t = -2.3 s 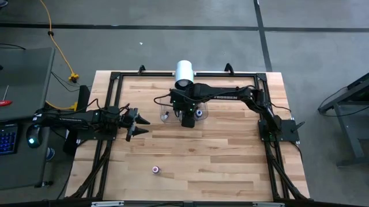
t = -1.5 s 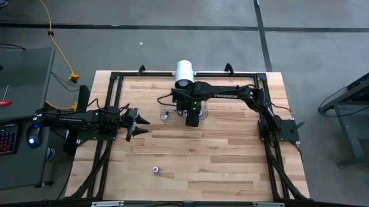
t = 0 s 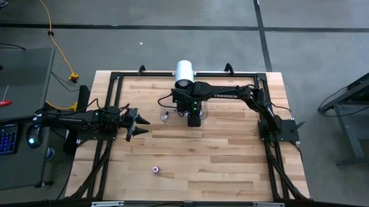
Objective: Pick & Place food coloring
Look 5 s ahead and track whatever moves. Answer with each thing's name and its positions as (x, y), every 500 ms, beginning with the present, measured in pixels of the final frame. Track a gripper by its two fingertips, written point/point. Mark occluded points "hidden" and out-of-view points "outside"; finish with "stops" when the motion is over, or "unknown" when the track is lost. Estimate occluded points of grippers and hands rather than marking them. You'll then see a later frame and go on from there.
robot's right gripper: (193, 118)/(193, 113) (193, 116)/(193, 111) (193, 116)/(193, 111) (198, 117)/(197, 116) (206, 125)/(206, 125) (219, 122)/(219, 122) (226, 117)/(226, 117) (226, 116)/(226, 116) (226, 117)/(226, 117) (226, 126)/(226, 126) (228, 123)/(228, 123)

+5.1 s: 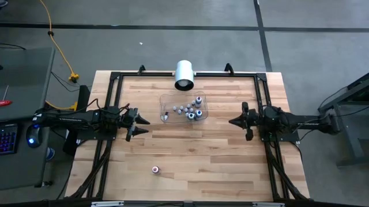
robot's left gripper: (149, 124)/(148, 131) (149, 124)/(148, 131) (149, 124)/(148, 131) (149, 124)/(148, 131) (149, 124)/(148, 131) (150, 122)/(149, 129) (150, 120)/(149, 126) (149, 120)/(146, 128) (145, 114)/(144, 122) (137, 128)/(135, 137) (142, 142)/(144, 151)

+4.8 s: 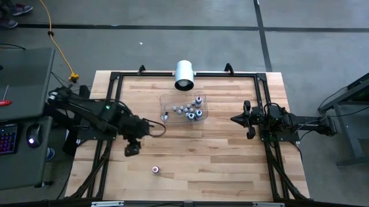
robot's left gripper: (141, 137)/(141, 147) (147, 149)/(152, 157) (146, 157)/(152, 164) (150, 161)/(155, 169) (152, 162)/(154, 172) (155, 162)/(155, 172) (156, 162)/(155, 172) (157, 161)/(153, 170) (157, 163)/(154, 171) stops

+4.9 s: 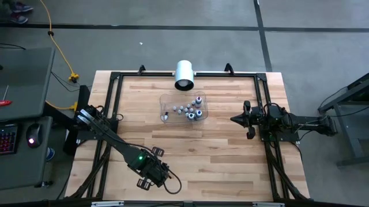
robot's left gripper: (156, 166)/(155, 170) (156, 166)/(154, 170) (157, 163)/(155, 167) (165, 147)/(164, 152) (173, 113)/(172, 117) (171, 89)/(171, 93) (170, 89)/(170, 92) (171, 103)/(171, 106) (176, 107)/(177, 110) (180, 111)/(181, 114) (180, 112)/(181, 115)

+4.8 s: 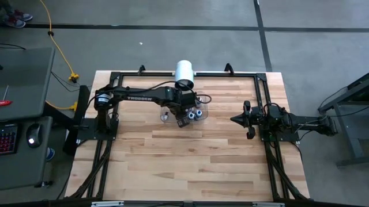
robot's left gripper: (180, 111)/(181, 114) (179, 113)/(180, 116) (178, 111)/(181, 118) (187, 105)/(190, 113) (194, 97)/(196, 107) (187, 101)/(189, 110) (160, 104)/(160, 113) (151, 121)/(148, 130) (147, 121)/(145, 130) (146, 121)/(143, 130) (147, 119)/(145, 129)

